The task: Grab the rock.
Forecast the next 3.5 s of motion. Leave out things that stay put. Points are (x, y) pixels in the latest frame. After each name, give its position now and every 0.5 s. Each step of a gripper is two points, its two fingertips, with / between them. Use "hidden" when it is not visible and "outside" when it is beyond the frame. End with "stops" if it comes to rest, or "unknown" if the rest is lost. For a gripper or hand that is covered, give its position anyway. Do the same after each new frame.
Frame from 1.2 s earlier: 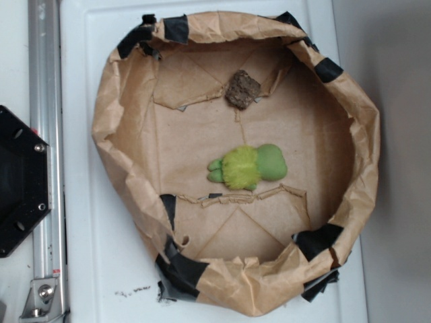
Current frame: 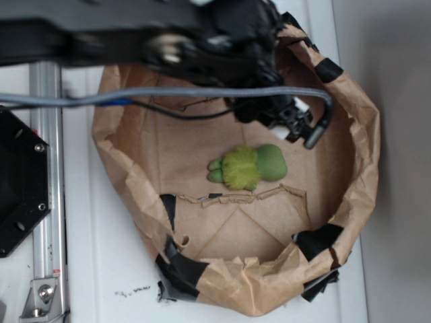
black robot gripper: (222, 73)/(260, 116) (226, 73)/(263, 114) (226, 73)/(263, 114) (225, 72)/(262, 113) (224, 71)/(257, 107) (227, 75)/(253, 106) (232, 82)/(251, 109) (248, 101)/(269, 132)

